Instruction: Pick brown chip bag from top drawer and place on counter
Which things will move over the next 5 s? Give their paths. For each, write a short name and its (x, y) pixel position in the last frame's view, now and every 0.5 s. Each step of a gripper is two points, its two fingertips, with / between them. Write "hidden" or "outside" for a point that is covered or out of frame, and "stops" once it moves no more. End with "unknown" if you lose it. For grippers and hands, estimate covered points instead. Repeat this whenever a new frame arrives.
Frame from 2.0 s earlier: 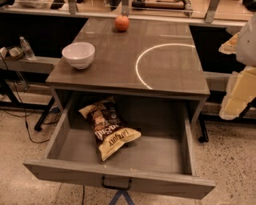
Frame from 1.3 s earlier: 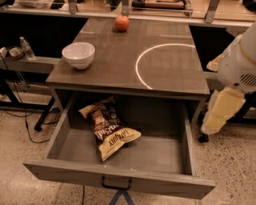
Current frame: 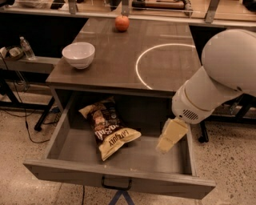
brown chip bag: (109, 127) (109, 127) (109, 127) (109, 127) (109, 127) (109, 127) (109, 127) (110, 125) (112, 125) (115, 124) (125, 117)
robot gripper: (161, 150)/(176, 103) (144, 159)/(161, 121) (132, 160)/(151, 127) (122, 156)/(142, 128) (112, 153)/(134, 128) (105, 147)/(126, 128) (106, 145)/(121, 131) (114, 140)/(120, 133) (119, 135)/(123, 130) (124, 129)/(127, 126) (134, 119)/(137, 117)

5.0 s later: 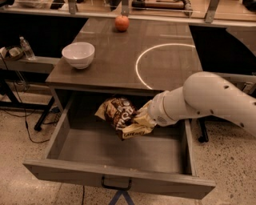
brown chip bag: (125, 117) (145, 112) (169, 109) (181, 87) (186, 57) (181, 49) (173, 34) (159, 26) (148, 22) (147, 24) (150, 27)
robot gripper: (134, 119)/(137, 117) (153, 104)/(155, 102) (173, 90)/(176, 87) (183, 62)/(187, 59) (190, 30)/(193, 27) (186, 23)/(190, 20) (178, 8)/(182, 6) (165, 3)/(169, 1) (154, 5)/(158, 3) (156, 8)/(159, 7) (161, 13)/(163, 12)

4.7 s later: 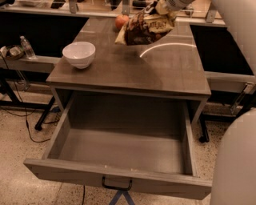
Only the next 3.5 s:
brown chip bag: (146, 26) (152, 28) (152, 32) (149, 36) (149, 41) (150, 45) stops
robot gripper: (157, 10)/(160, 9) (163, 14)/(165, 14) (161, 19)/(167, 19) (155, 23)/(167, 25) (152, 25)/(169, 23) (157, 20)/(183, 15) (176, 4)/(214, 1) outside

